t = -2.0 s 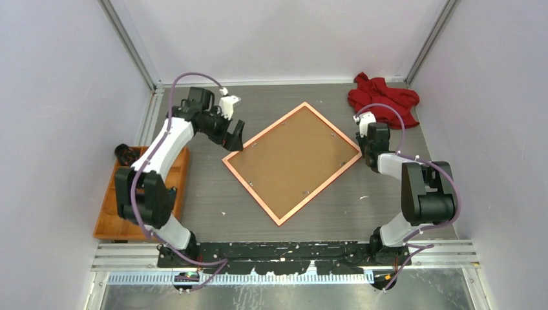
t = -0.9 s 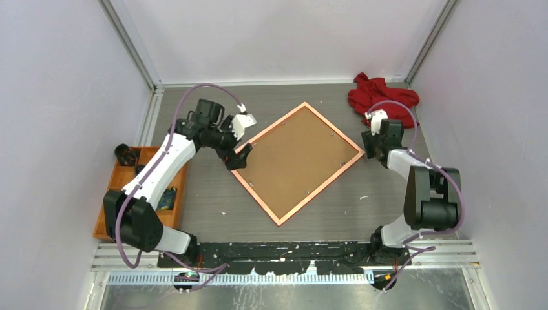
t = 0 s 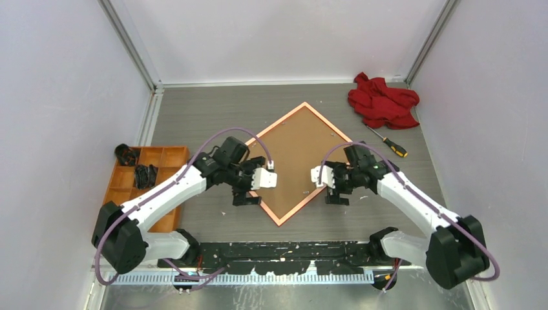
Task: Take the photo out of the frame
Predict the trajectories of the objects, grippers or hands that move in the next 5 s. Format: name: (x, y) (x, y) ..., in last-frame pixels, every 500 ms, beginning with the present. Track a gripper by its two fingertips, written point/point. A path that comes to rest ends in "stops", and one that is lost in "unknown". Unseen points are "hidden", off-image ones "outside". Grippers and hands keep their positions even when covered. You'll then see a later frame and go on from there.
red picture frame: (292, 163) (292, 163) (292, 163) (291, 160) (291, 156) (292, 154) (293, 151) (294, 150) (294, 148) stops
brown backing board: (292, 163) (292, 163) (292, 163) (291, 160) (291, 155) (292, 153) (293, 151) (294, 149) (294, 148) stops
robot's left gripper: (257, 176)/(255, 203) (241, 174)/(242, 200) (238, 178)/(239, 204) (241, 175)/(240, 202) (246, 180)/(241, 207) (244, 173)/(242, 198) (242, 165)/(244, 181) (243, 164)/(245, 177) (243, 163)/(246, 176) (243, 160)/(245, 173) (242, 157)/(247, 176)
robot's right gripper: (328, 200)/(326, 177) (319, 198)/(314, 182) (316, 196)/(312, 185) (314, 195)/(312, 189) (303, 187)/(301, 182) (300, 186)/(299, 182) (296, 181)/(295, 177) (298, 179)/(296, 172) (311, 181)/(306, 163) (309, 164)/(307, 147) (311, 163)/(307, 150)

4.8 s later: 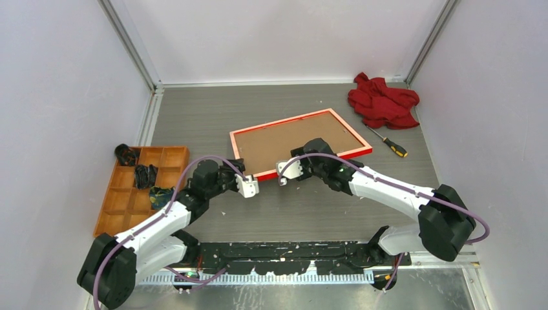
robot's left gripper: (243, 160)/(245, 172) (246, 154)/(250, 180) (251, 164)/(249, 193) (249, 165)/(249, 178) (248, 162)/(249, 170) (248, 161)/(249, 168) (249, 158)/(250, 165) (245, 148)/(249, 174) (229, 128)/(240, 155) (220, 116)/(236, 144) (207, 108)/(229, 133)
robot's right gripper: (309, 159)/(306, 145) (312, 164)/(309, 150) (309, 162)/(307, 147) (309, 167)/(307, 151) (307, 168)/(306, 150) (307, 165)/(305, 144) (305, 156)/(305, 144) (305, 154)/(304, 148) (302, 151)/(301, 144) (295, 149)/(295, 141) (283, 140)/(286, 134)

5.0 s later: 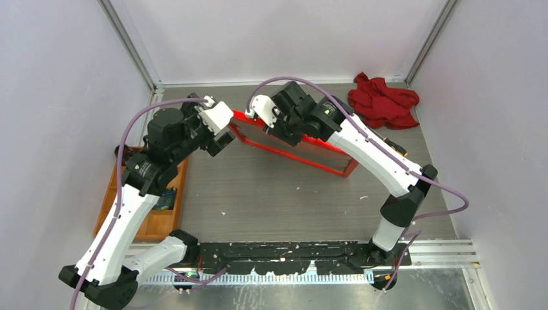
red picture frame: (296, 142) (299, 132) (314, 120) (326, 119) (336, 118) (340, 123) (337, 126) (333, 128) (331, 131) stops
sunset photo: (296, 142) (299, 132) (314, 120) (326, 119) (336, 119) (340, 123) (337, 126) (333, 128) (331, 131) stops
robot's left gripper: (203, 107)/(226, 131) (193, 100)/(219, 120) (199, 104)/(225, 123) (205, 109)/(229, 129) (214, 114)/(236, 134) (233, 120)/(251, 140) (260, 128)/(275, 145) (267, 137)/(282, 146) (271, 141)/(286, 148) (275, 148)/(290, 154) (279, 154)/(294, 160)
robot's right gripper: (283, 139)/(285, 132) (292, 118)/(297, 113) (314, 99)/(319, 97) (332, 90)/(337, 90) (352, 95)/(357, 97) (365, 106)/(368, 109) (363, 117)/(366, 121) (360, 125)/(362, 129) (356, 131)/(360, 134) (356, 133)/(364, 142) (363, 135)/(375, 145)

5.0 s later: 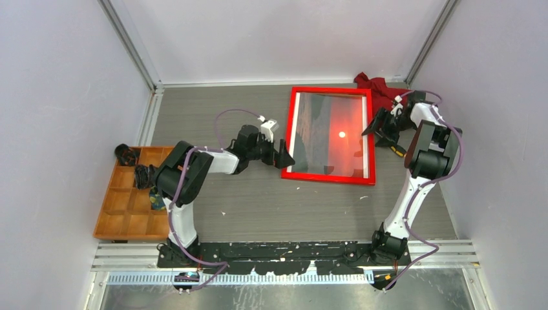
red picture frame: (330, 134) (325, 134) (320, 134) (319, 136) (319, 137) (319, 137) (318, 136) (318, 136) (315, 136) (314, 134) (306, 130)
sunset photo: (330, 134) (325, 134) (320, 134) (319, 136) stops
robot's left gripper: (279, 154)/(294, 161) (280, 155)/(294, 162) (277, 162)/(291, 168) (272, 162)/(288, 170) (272, 143)/(290, 152) (268, 146)/(285, 154) (273, 147)/(280, 150) (273, 145)/(280, 148) (273, 147)/(279, 149) (271, 145)/(276, 146) (267, 136)/(272, 137)
robot's right gripper: (363, 135)/(375, 145) (348, 134)/(363, 141) (341, 133)/(357, 137) (342, 137)/(358, 140) (348, 136)/(360, 138) (351, 137)/(359, 139) (352, 138)/(358, 139) (352, 138)/(358, 139) (352, 139)/(357, 139) (350, 139)/(355, 140) (348, 135)/(353, 135)

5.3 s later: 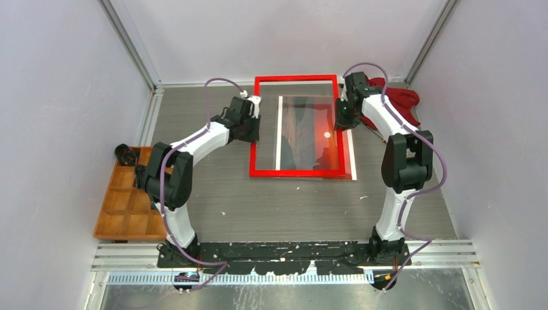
red picture frame: (297, 126) (277, 131) (263, 136) (252, 138) (243, 138) (236, 137) stops
robot's left gripper: (254, 137)/(258, 139) (234, 145)/(239, 146) (222, 150)/(227, 151) (210, 149)/(215, 150) (202, 149)/(206, 150) (194, 147)/(201, 148) (192, 146)/(209, 148) (189, 138)/(212, 140) (211, 133)/(232, 135) (254, 137)/(271, 141) (268, 140)/(284, 141)
robot's right gripper: (335, 129)/(340, 130) (313, 132)/(318, 132) (300, 138)/(305, 137) (287, 139)/(293, 137) (276, 141)/(284, 139) (268, 141)/(277, 139) (266, 142)/(276, 140) (265, 147)/(276, 142) (281, 138)/(295, 131) (334, 139)/(350, 138) (343, 143)/(358, 146)

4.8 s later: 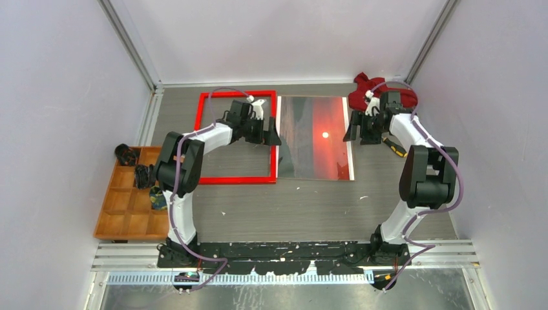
robot's left gripper: (264, 140)/(280, 142) (271, 140)/(286, 142) (278, 141)/(290, 141) (278, 141)/(289, 141) (278, 141)/(289, 142) (276, 142)/(287, 143) (270, 143)/(283, 144) (263, 140)/(279, 143) (270, 133)/(288, 141) (264, 132)/(282, 140) (264, 132)/(282, 140)
robot's right gripper: (343, 140)/(359, 143) (341, 142)/(356, 145) (346, 142)/(362, 146) (347, 145)/(359, 150) (350, 146)/(354, 149) (354, 148)/(354, 148) (355, 148)/(355, 148) (357, 148)/(357, 148) (358, 148)/(358, 148) (358, 148)/(358, 148) (364, 151)/(364, 152)

